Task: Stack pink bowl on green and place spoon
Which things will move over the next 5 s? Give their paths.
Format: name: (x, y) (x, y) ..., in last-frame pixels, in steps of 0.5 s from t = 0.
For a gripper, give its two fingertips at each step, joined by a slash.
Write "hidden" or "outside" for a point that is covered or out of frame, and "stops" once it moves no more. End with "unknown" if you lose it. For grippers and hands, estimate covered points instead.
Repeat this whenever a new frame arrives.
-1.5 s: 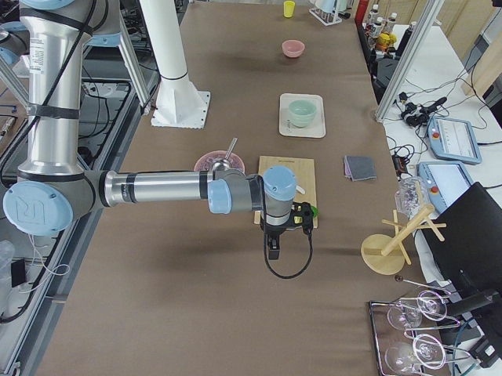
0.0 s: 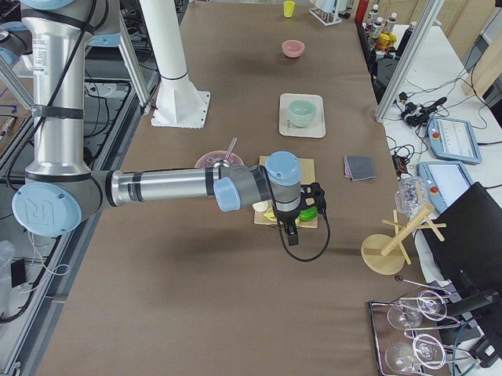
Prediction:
small pink bowl: (293, 49) (293, 49) (293, 49) (293, 49) (293, 49) (293, 49) (294, 49) (295, 49) (296, 55) (297, 67) (298, 79)
robot's left gripper: outside outside (301, 5)/(296, 10) (300, 20)/(297, 26) (295, 34)/(293, 39) (292, 40)/(290, 44) (292, 42)/(290, 45) (291, 44)/(291, 44) (299, 43)/(299, 43) (301, 50)/(301, 51) (294, 72)/(294, 73)
robot's right gripper: (286, 217)/(292, 242) (284, 221)/(290, 246) (291, 207)/(300, 230) (296, 195)/(304, 216) stops

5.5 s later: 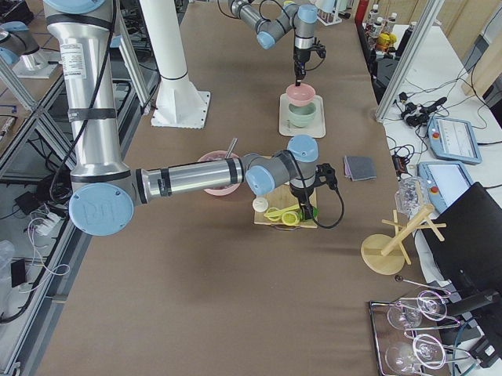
small pink bowl: (300, 95) (301, 98) (301, 102) (301, 106) stops
robot's left gripper: (295, 87)/(295, 88) (296, 94)/(296, 94) (297, 97)/(297, 97) (296, 99)/(296, 99) (295, 100)/(295, 100) (295, 99)/(296, 101) (298, 83)/(301, 90) (304, 45)/(304, 52) (309, 0)/(305, 7) outside outside
robot's right gripper: (298, 197)/(305, 217) (298, 196)/(306, 217) (298, 196)/(306, 217) (299, 196)/(306, 216) (298, 196)/(306, 217) (299, 196)/(307, 217) (300, 194)/(307, 215) (299, 183)/(303, 203) (299, 174)/(298, 193) (298, 176)/(292, 192) (295, 179)/(288, 193)

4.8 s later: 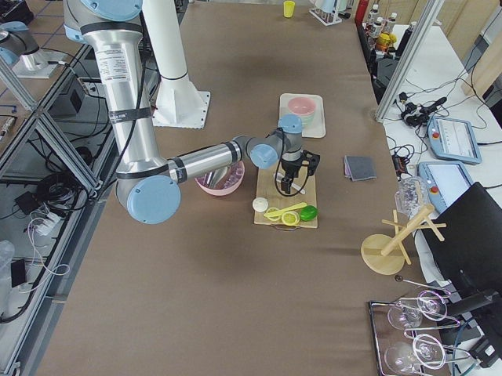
white spoon: (288, 183) (288, 183) (288, 183) (289, 179) (295, 165) (301, 150) (307, 131) (313, 111) (311, 106) stops
robot's right gripper: (296, 178)/(288, 193) (293, 182)/(288, 191) (294, 182)/(289, 191) (292, 186)/(291, 189) (298, 175)/(297, 177) (306, 155)/(305, 156) (309, 131)/(309, 132) (317, 113)/(316, 114) (314, 106)/(314, 106) (310, 105)/(310, 106) (310, 104)/(309, 105)

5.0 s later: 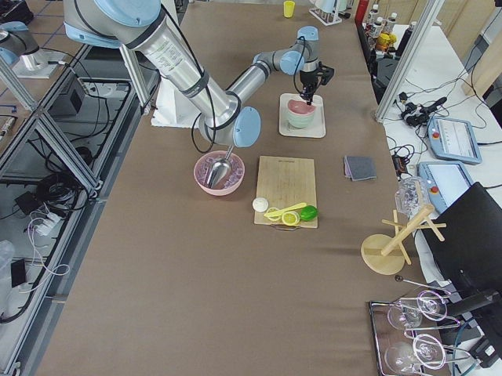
robot's right gripper: (310, 104)/(309, 105) (313, 101)/(307, 110) (322, 108)/(316, 120) (333, 134)/(330, 148) (338, 168)/(339, 185) (326, 209)/(329, 233) (293, 228)/(293, 253) (286, 228)/(285, 253) (285, 229)/(284, 255) stops

